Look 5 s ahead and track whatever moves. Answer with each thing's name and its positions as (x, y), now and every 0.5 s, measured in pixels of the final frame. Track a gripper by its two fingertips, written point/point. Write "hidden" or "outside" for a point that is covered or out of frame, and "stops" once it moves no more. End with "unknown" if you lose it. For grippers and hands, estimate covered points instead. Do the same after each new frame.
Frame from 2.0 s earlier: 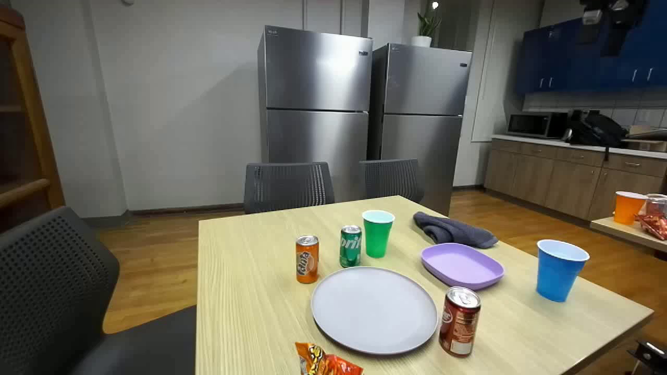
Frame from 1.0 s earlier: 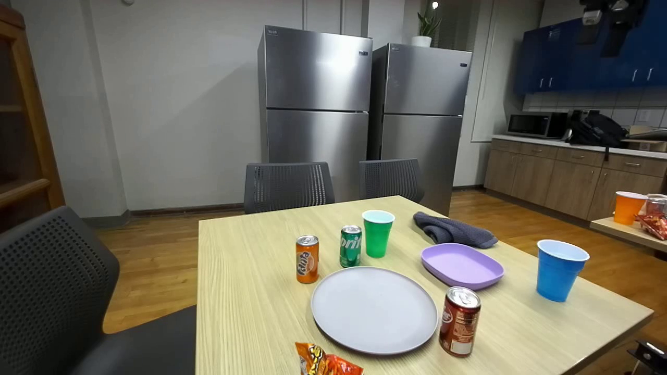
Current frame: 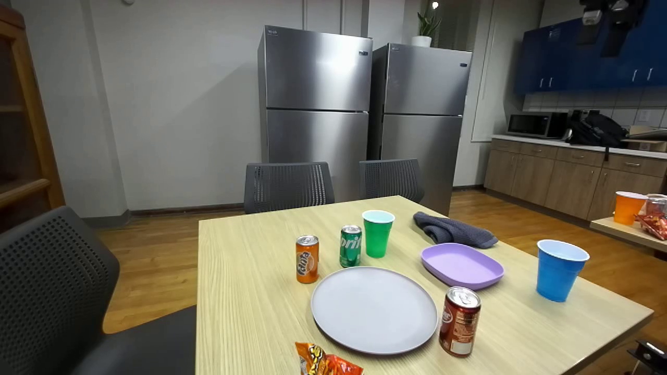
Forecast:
gripper: (605, 56)/(587, 46) (596, 83)/(578, 76) (576, 127)/(555, 124) (567, 171)/(545, 173) (561, 206)/(539, 212) (561, 226)/(539, 234) (557, 239)/(536, 249) (556, 252)/(535, 262) stops

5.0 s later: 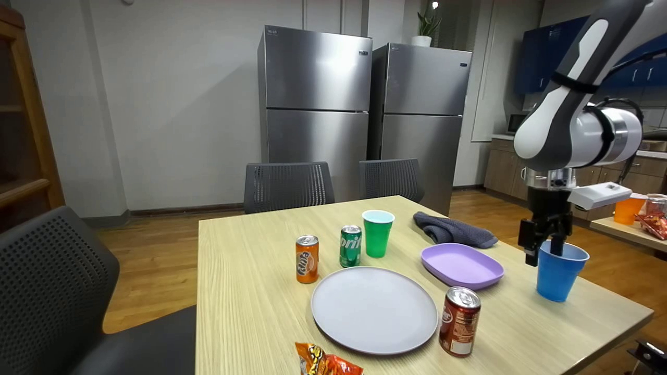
blue plastic cup: (560, 271) (560, 271) (560, 271) (557, 268) (553, 265) (549, 242) (517, 217) (469, 214) (435, 222) (404, 234) (387, 252)
gripper: (555, 255)/(534, 265) (554, 255)/(535, 266) (555, 256)/(536, 267) (548, 261)/(540, 267) (544, 260)/(544, 261) (542, 235)/(541, 235) (511, 210)/(511, 211) (463, 207)/(462, 207) (426, 216)/(425, 216) (397, 226)/(397, 227) (381, 248)/(380, 249)

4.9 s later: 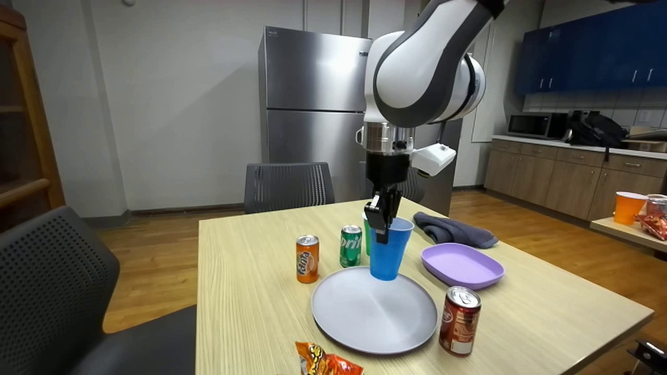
blue plastic cup: (388, 248) (384, 265) (381, 273) (378, 282) stops
gripper: (383, 242)/(382, 242) (378, 261)/(377, 262) (372, 270)/(372, 271) (375, 269)/(371, 278) (376, 249)/(364, 269) (387, 215)/(373, 230) (411, 199)/(393, 210) (421, 197)/(401, 206) (423, 198)/(402, 207) (433, 205)/(407, 213) (434, 210)/(404, 217)

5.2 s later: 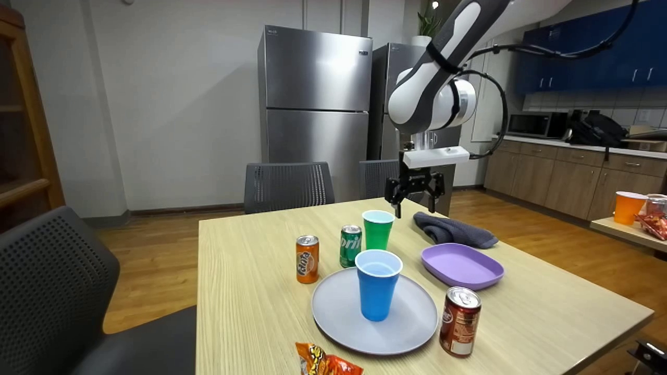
green plastic cup: (377, 233) (377, 233) (377, 233) (377, 233) (377, 233) (377, 232) (376, 230) (376, 217) (380, 210) (384, 216) (384, 230)
gripper: (430, 212)/(400, 218) (420, 213)/(390, 218) (413, 214)/(384, 218) (407, 220)/(379, 224) (402, 224)/(381, 227) (393, 226)/(388, 227) (390, 222)/(388, 223) (390, 211)/(389, 211) (396, 202)/(394, 202) (400, 208)/(398, 208) (400, 223)/(399, 223)

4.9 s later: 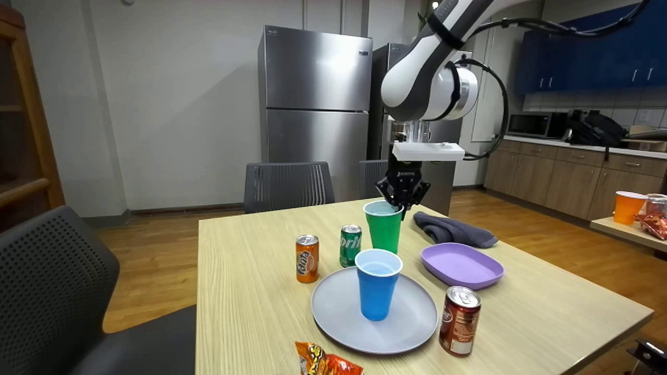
green plastic cup: (384, 228) (385, 241) (387, 254) (391, 259) (394, 264) stops
gripper: (401, 220)/(399, 221) (403, 235)/(401, 235) (404, 243)/(402, 244) (405, 251)/(401, 252) (412, 236)/(391, 239) (416, 225)/(386, 230) (409, 218)/(380, 223) (392, 218)/(365, 223) (372, 217)/(345, 222) (364, 225)/(338, 232) (363, 232)/(337, 239)

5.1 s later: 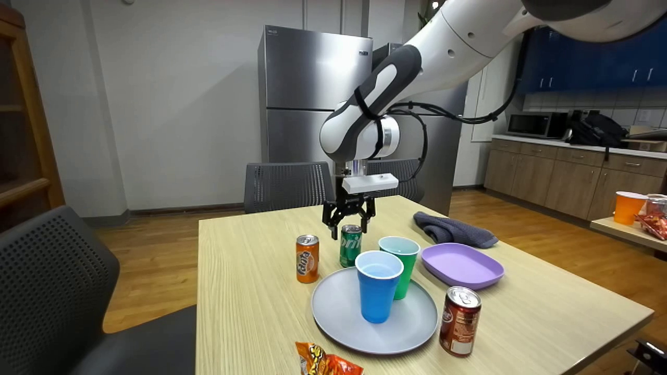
green Sprite can: (350, 246) (350, 246) (350, 246) (350, 246) (356, 237) (364, 226) (381, 222) (403, 221) (423, 222) (438, 226) (453, 229)
gripper: (363, 232)/(337, 240) (363, 233)/(337, 240) (363, 233)/(337, 240) (359, 237)/(342, 242) (361, 236)/(344, 241) (370, 219)/(354, 223) (387, 209)/(370, 213) (410, 209)/(393, 212) (435, 215)/(417, 219) (452, 220)/(434, 223) (464, 222)/(445, 226)

